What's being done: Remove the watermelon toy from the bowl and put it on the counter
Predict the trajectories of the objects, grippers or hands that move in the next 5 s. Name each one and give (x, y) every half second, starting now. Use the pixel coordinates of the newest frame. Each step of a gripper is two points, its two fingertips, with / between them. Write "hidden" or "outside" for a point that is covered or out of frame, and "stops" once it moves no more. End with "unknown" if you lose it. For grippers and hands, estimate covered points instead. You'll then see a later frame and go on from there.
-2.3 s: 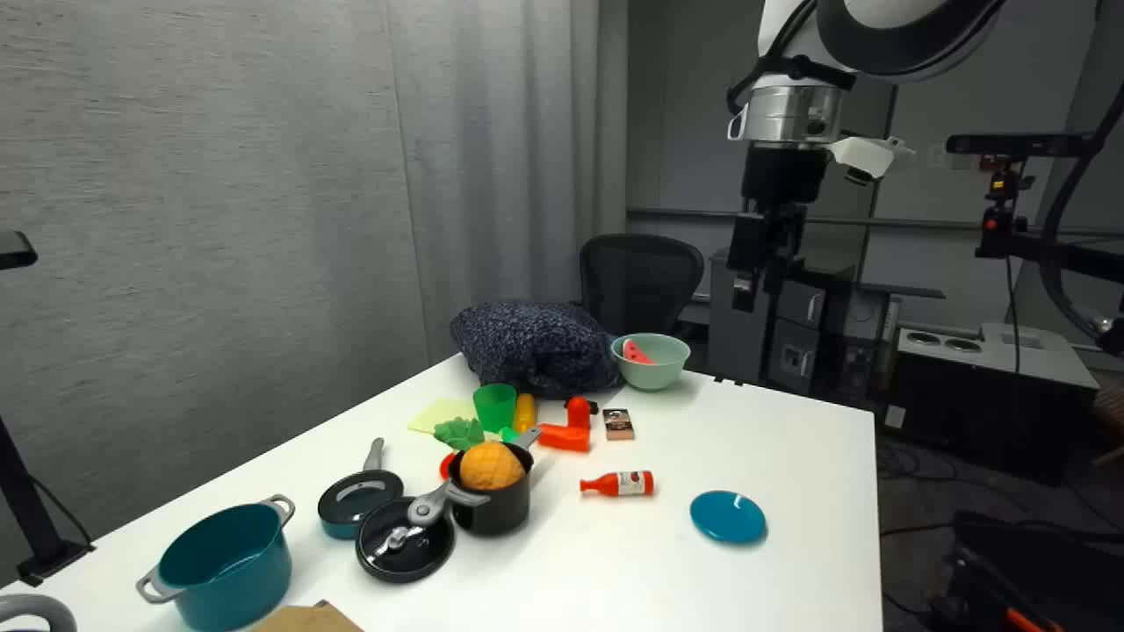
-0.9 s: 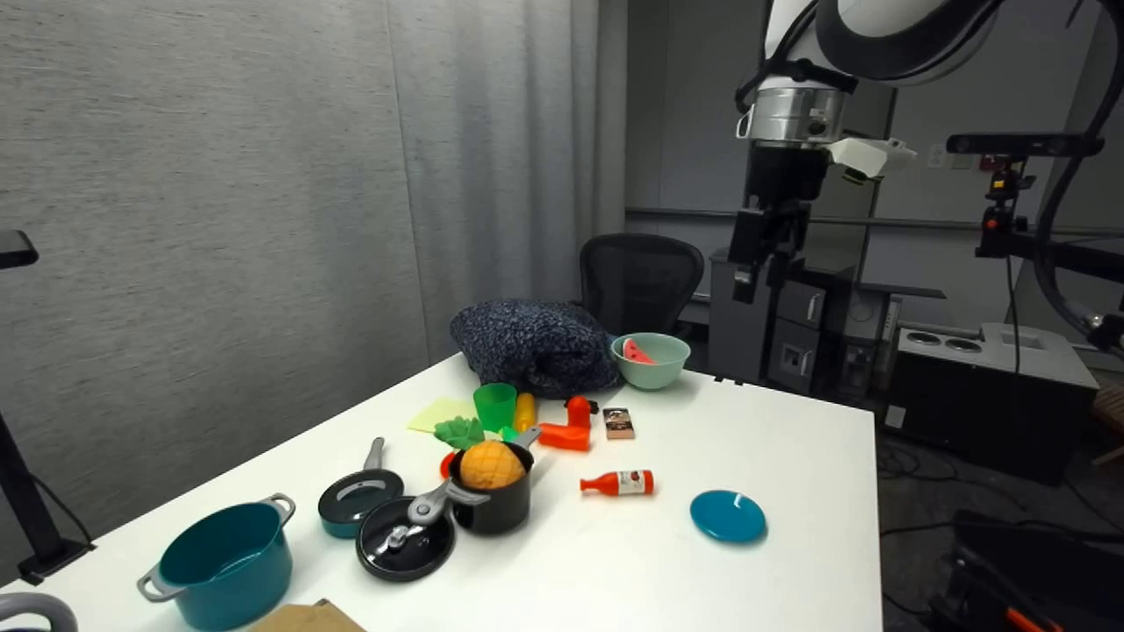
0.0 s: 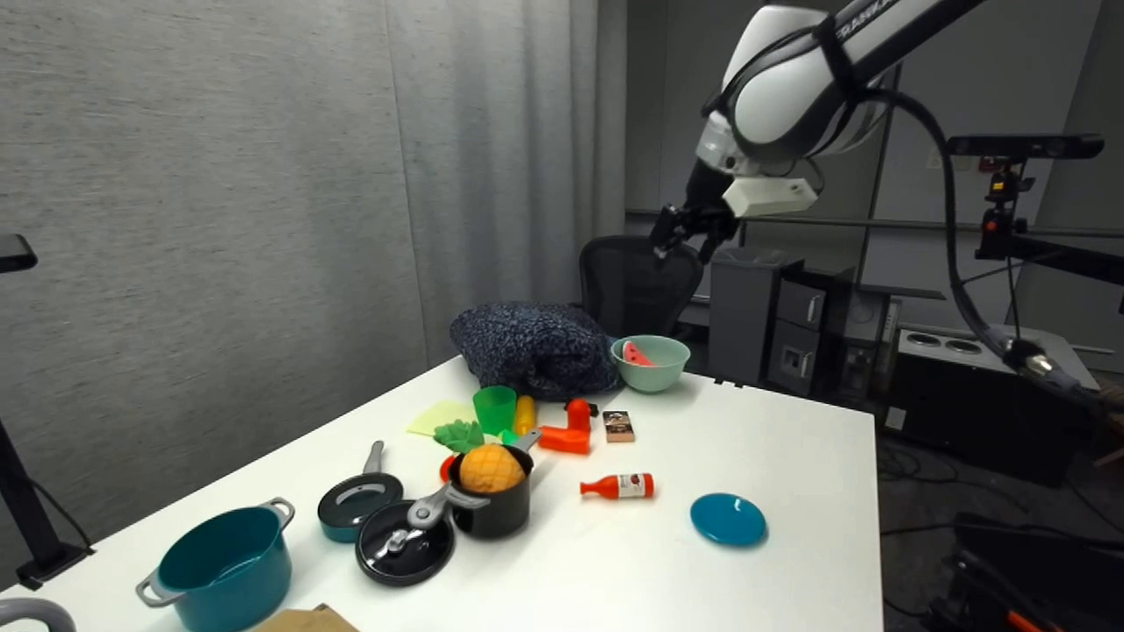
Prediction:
gripper: (700, 259)/(660, 267) (624, 333)/(577, 344) (628, 334)/(580, 347) (651, 333)/(607, 348) (646, 339)/(601, 344) (661, 323)/(617, 329) (665, 333)/(622, 338) (668, 334)/(625, 340) (688, 333)/(646, 334) (666, 358)/(627, 348) (662, 349)/(624, 338)

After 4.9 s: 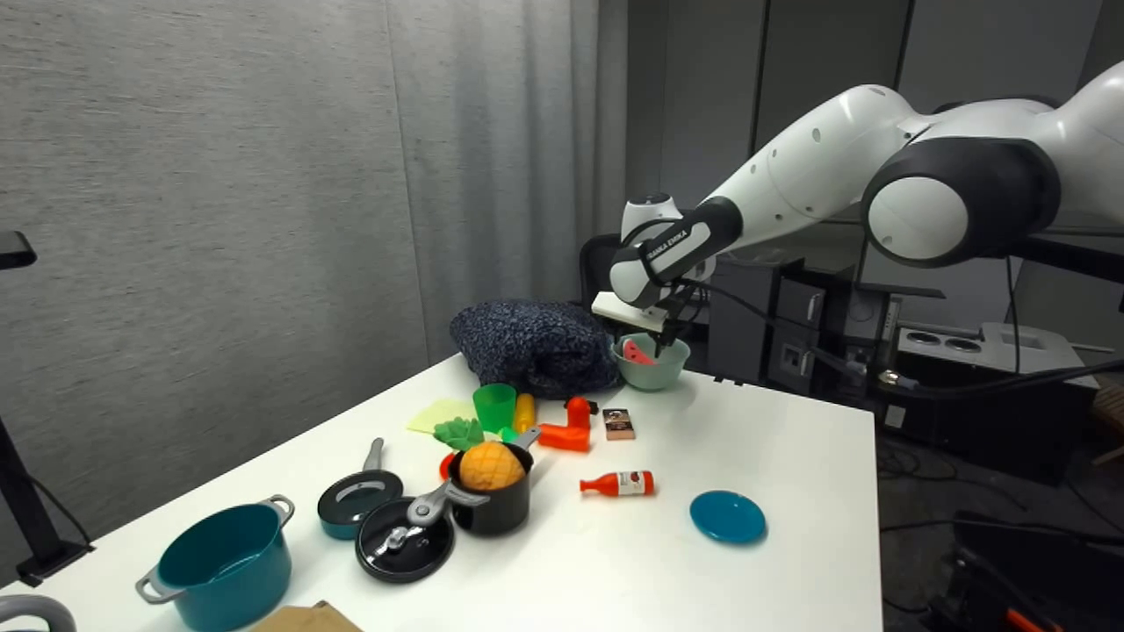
gripper: (657, 354)/(620, 342) (676, 341)/(637, 333) (677, 361)/(639, 353) (668, 364)/(641, 355) (654, 359)/(649, 357) (650, 354)/(640, 350) (670, 364)/(637, 357) (668, 363)/(643, 359) (658, 344)/(656, 344) (659, 343)/(641, 340) (674, 360)/(635, 356)

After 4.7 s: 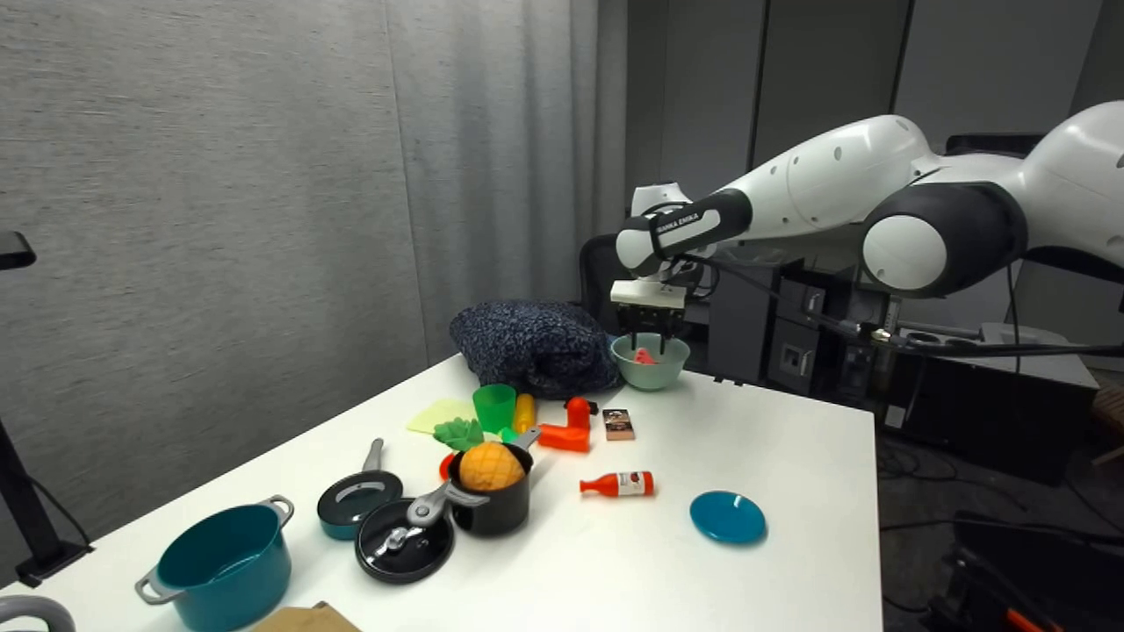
watermelon toy: (645, 362) (645, 362) (649, 362) (656, 361) (655, 358) (632, 353) (611, 342) (594, 348) (595, 376) (603, 393) (595, 411)
gripper: (663, 351)/(638, 348) (678, 363)/(638, 358) (684, 369)/(645, 364) (681, 370)/(648, 366) (665, 366)/(655, 364) (636, 351)/(633, 350) (618, 337)/(616, 336) (593, 339)/(591, 338) (599, 383)/(596, 383) (608, 394)/(605, 394) (603, 412)/(599, 413)

